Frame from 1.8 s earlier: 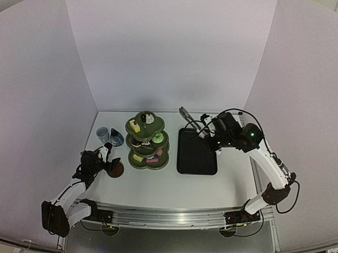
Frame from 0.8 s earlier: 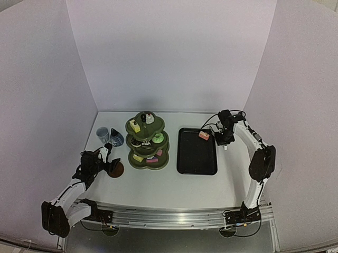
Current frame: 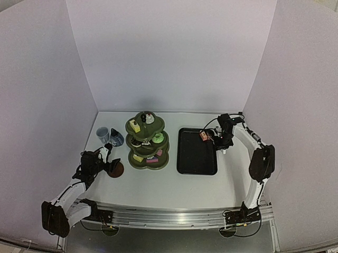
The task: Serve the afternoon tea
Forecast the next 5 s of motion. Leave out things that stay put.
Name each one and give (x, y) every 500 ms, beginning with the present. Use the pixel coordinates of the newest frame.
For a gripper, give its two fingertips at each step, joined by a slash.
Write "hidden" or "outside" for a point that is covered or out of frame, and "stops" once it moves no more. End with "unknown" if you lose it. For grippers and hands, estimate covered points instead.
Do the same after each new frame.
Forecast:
metal tongs: (214, 142) (214, 145) (213, 147) (211, 146) (209, 145) (201, 137) (189, 129) (177, 129) (174, 133) (174, 128) (173, 128)
pink layered cake slice: (203, 135) (203, 135) (203, 135) (203, 135) (203, 135) (190, 123) (171, 113) (151, 118) (147, 129) (147, 125) (148, 125)
right gripper: (213, 143)/(219, 141) (212, 147)/(218, 145) (211, 149)/(217, 147) (209, 148)/(215, 146) (207, 147)/(213, 145) (202, 143)/(207, 140) (197, 139)/(201, 136) (194, 139)/(196, 135) (191, 137)/(192, 132) (190, 132)/(191, 128) (189, 132)/(190, 128)

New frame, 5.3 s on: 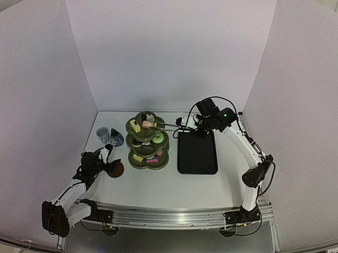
metal tongs: (173, 128) (173, 127) (177, 125) (187, 121) (204, 125) (209, 147) (206, 152) stops
left gripper: (120, 159)/(116, 166) (120, 159)/(116, 166) (120, 159)/(116, 166) (120, 159)/(116, 166) (119, 158)/(115, 166) (118, 158)/(114, 166) (118, 159)/(113, 167) (117, 161)/(111, 173) (118, 171)/(111, 181) (121, 169)/(119, 179) (121, 168)/(119, 178)
right gripper: (189, 132)/(190, 128) (189, 132)/(190, 126) (193, 131)/(194, 125) (200, 129)/(202, 124) (207, 135)/(212, 132) (207, 152)/(213, 151) (204, 157)/(210, 157) (203, 159)/(210, 159) (201, 159)/(212, 158) (202, 150)/(208, 143) (206, 151)/(209, 142)

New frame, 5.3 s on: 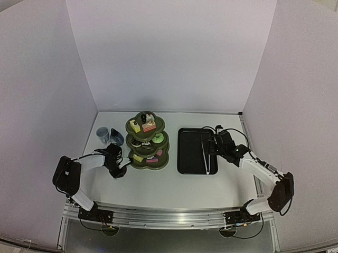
brown wooden coaster: (118, 169) (139, 176) (159, 182) (166, 185) stops
brown wooden coaster: (100, 156) (100, 156) (100, 156) (100, 156) (100, 156) (100, 156) (100, 156) (100, 156) (100, 158) (111, 171) (124, 179)
left gripper: (121, 168)/(118, 178) (140, 175)/(138, 185) (159, 180)/(158, 190) (165, 184)/(164, 194) (162, 186)/(159, 196) (146, 181)/(145, 191) (112, 166)/(111, 175) (107, 159)/(107, 167) (106, 157)/(105, 164) (114, 173)/(112, 181) (126, 183)/(125, 192)
right gripper: (208, 152)/(210, 142) (212, 155)/(213, 145) (216, 158)/(216, 147) (218, 159)/(217, 148) (218, 159)/(216, 147) (217, 158)/(215, 147) (214, 157)/(213, 146) (212, 155)/(211, 143) (211, 152)/(212, 141) (213, 153)/(214, 141) (215, 154)/(216, 142)

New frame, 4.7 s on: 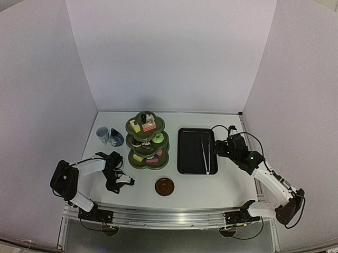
brown wooden coaster: (117, 180) (129, 179) (137, 180) (140, 184) (140, 184) (139, 185) stops
left gripper: (119, 183)/(118, 193) (130, 182)/(129, 192) (136, 185)/(135, 194) (135, 188)/(133, 198) (133, 185)/(131, 195) (132, 184)/(130, 193) (131, 182)/(129, 191) (127, 171)/(126, 180) (109, 138)/(108, 145) (113, 124)/(109, 129) (116, 129)/(111, 133)

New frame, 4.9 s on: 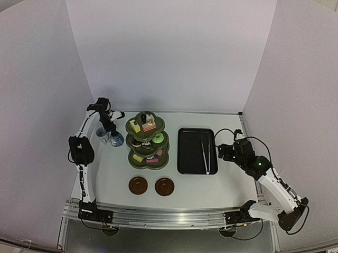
blue patterned pitcher: (116, 138) (116, 138) (116, 138) (116, 140) (116, 142) (112, 151) (123, 170) (134, 176) (137, 181) (137, 183) (137, 184)
left gripper: (116, 129)/(111, 133) (116, 131)/(110, 134) (116, 133)/(111, 136) (116, 134)/(111, 137) (115, 137)/(111, 139) (111, 146)/(107, 148) (120, 165)/(116, 170) (133, 171)/(129, 177) (136, 179)/(132, 184) (136, 181)/(131, 186) (136, 182)/(131, 187)

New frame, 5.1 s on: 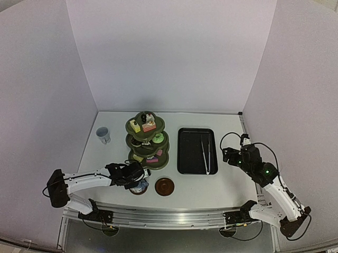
left gripper: (136, 182)/(132, 187) (137, 181)/(133, 187) (138, 181)/(133, 187) (139, 181)/(133, 186) (129, 172)/(124, 179) (110, 152)/(103, 160) (102, 127)/(97, 134) (104, 123)/(99, 129) (105, 129)/(99, 132) (106, 128)/(100, 131) (102, 131)/(98, 135)
right gripper: (223, 160)/(223, 149) (223, 161)/(223, 149) (224, 161)/(224, 150) (224, 162)/(224, 150) (224, 162)/(224, 150) (224, 162)/(223, 151) (222, 162)/(222, 151) (221, 162)/(220, 151) (218, 161)/(217, 150) (216, 160)/(216, 149) (214, 158)/(214, 146)

